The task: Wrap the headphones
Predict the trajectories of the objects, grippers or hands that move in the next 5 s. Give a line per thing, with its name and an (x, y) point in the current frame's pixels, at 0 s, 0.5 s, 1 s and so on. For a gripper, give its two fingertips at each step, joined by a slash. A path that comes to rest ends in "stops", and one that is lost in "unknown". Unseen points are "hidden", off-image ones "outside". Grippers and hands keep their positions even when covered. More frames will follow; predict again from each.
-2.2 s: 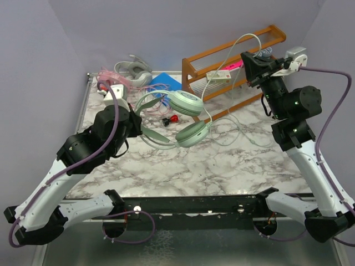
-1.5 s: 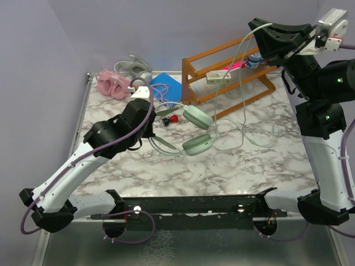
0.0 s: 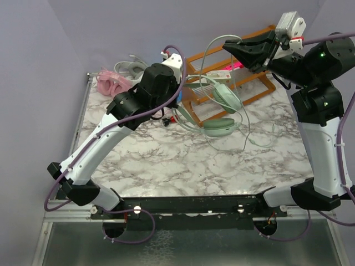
mint green wired headphones: (211, 108) (209, 108) (207, 108) (202, 103) (197, 93) (201, 89) (206, 86) (206, 85) (199, 73) (194, 63) (195, 53)
robot's left gripper: (178, 94)/(179, 94) (184, 101)/(185, 102) (176, 94)/(176, 94) (161, 89)/(162, 89) (158, 86)/(159, 86) (161, 80)/(162, 80) (165, 76)/(165, 77) (165, 78)/(166, 78) (158, 62)/(159, 62) (152, 55)/(152, 55) (147, 52)/(148, 51)
robot's right gripper: (224, 42)/(224, 42) (218, 44)/(218, 43) (217, 59)/(217, 59) (209, 79)/(210, 79) (200, 100)/(202, 96) (191, 101)/(195, 87) (197, 101)/(204, 83) (197, 123)/(202, 104) (180, 129)/(181, 112) (177, 121)/(177, 117) (179, 135)/(179, 135)

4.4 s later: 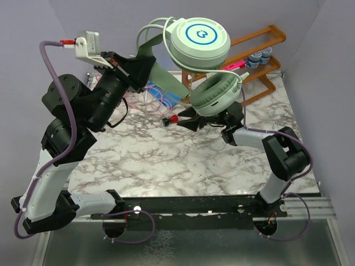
mint green wired headphones: (194, 65) (195, 55) (195, 44) (190, 56) (188, 82) (185, 108) (181, 126) (180, 133) (181, 137) (180, 124) (184, 92)
robot's left gripper: (153, 56)/(153, 56) (149, 53)/(149, 53) (148, 50)/(149, 50) (133, 52)/(134, 52) (147, 75)/(147, 75) (151, 93)/(151, 93) (148, 110)/(149, 110) (148, 113)/(149, 113) (150, 112)/(150, 113) (142, 102)/(142, 102) (143, 85)/(143, 85)
robot's right gripper: (177, 123)/(177, 115) (180, 129)/(180, 129) (178, 161)/(178, 161) (190, 160)/(190, 160) (183, 119)/(183, 119) (179, 95)/(179, 95) (197, 82)/(197, 82) (211, 71)/(211, 71) (216, 72)/(216, 72) (205, 95)/(205, 95) (189, 120)/(189, 120)

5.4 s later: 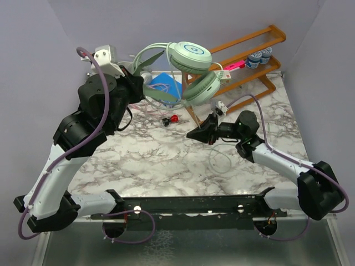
mint green wired headphones: (185, 74) (186, 64) (184, 76) (182, 88) (182, 102) (183, 120) (182, 133) (183, 135) (185, 122) (188, 108) (188, 95)
robot's left gripper: (140, 78)/(141, 78) (140, 68)/(141, 68) (139, 76)/(140, 76) (140, 85)/(141, 85) (146, 95)/(146, 95) (148, 107)/(149, 107) (145, 114)/(146, 115) (151, 121)/(152, 122) (151, 113)/(152, 113) (152, 99)/(153, 99) (146, 90)/(147, 91)
robot's right gripper: (187, 136)/(187, 135) (185, 151)/(184, 151) (186, 142)/(186, 142) (184, 115)/(184, 114) (181, 96)/(182, 94) (186, 77)/(186, 76) (193, 85)/(193, 85) (199, 89)/(199, 89) (198, 102)/(198, 101) (187, 116)/(188, 116) (179, 132)/(180, 132)

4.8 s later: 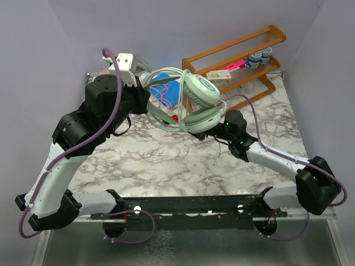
mint green wired headphones: (190, 100) (186, 87) (186, 79) (181, 80) (179, 86) (177, 98) (176, 109) (178, 122) (180, 134) (184, 131) (186, 124)
robot's left gripper: (148, 93)/(149, 93) (143, 86)/(144, 85) (143, 79)/(144, 79) (140, 78)/(141, 78) (140, 85)/(140, 85) (141, 95)/(142, 95) (139, 100)/(140, 100) (147, 109)/(148, 109) (151, 117)/(152, 117) (152, 112)/(153, 113) (149, 107)/(150, 107)
robot's right gripper: (181, 127)/(181, 127) (179, 138)/(179, 137) (177, 150)/(177, 149) (182, 148)/(182, 147) (185, 132)/(185, 130) (183, 106)/(183, 105) (187, 90)/(187, 90) (194, 81)/(194, 81) (200, 85)/(200, 85) (201, 89)/(201, 89) (193, 105)/(194, 104)

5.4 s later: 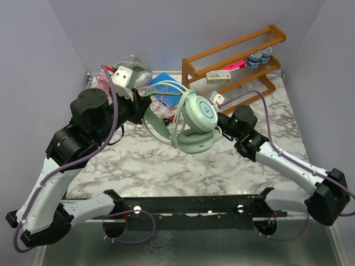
mint green wired headphones: (186, 118) (185, 107) (184, 96) (181, 85) (179, 74) (176, 81) (173, 89) (168, 92) (167, 87) (166, 80) (165, 72)
robot's left gripper: (150, 99)/(151, 100) (150, 93)/(151, 94) (143, 87)/(144, 87) (138, 81)/(139, 81) (135, 75)/(136, 75) (138, 83)/(138, 83) (139, 87)/(139, 87) (130, 89)/(131, 89) (129, 84)/(130, 84) (126, 83)/(127, 83) (123, 77)/(123, 76)
robot's right gripper: (186, 111)/(186, 110) (175, 120)/(175, 119) (172, 129)/(173, 127) (173, 137)/(173, 134) (172, 143)/(172, 140) (170, 137)/(170, 134) (164, 121)/(165, 118) (166, 126)/(168, 122) (166, 133)/(167, 129) (165, 130)/(166, 125) (165, 126)/(165, 124)

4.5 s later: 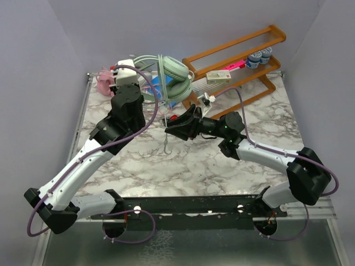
mint green wired headphones: (166, 80) (164, 71) (169, 67) (174, 68) (177, 75) (175, 73) (175, 71) (175, 71) stops
robot's left gripper: (125, 83)/(126, 82) (123, 76)/(123, 76) (125, 70)/(125, 70) (129, 62)/(130, 62) (136, 65)/(136, 65) (132, 61)/(133, 61) stops
robot's right gripper: (165, 130)/(165, 125) (165, 126)/(165, 123) (164, 126)/(165, 123) (164, 126)/(164, 122) (163, 126)/(165, 120) (164, 136)/(168, 124) (169, 143)/(172, 134) (175, 146)/(178, 138) (179, 144)/(182, 136) (183, 140)/(186, 136) (184, 141)/(184, 141)

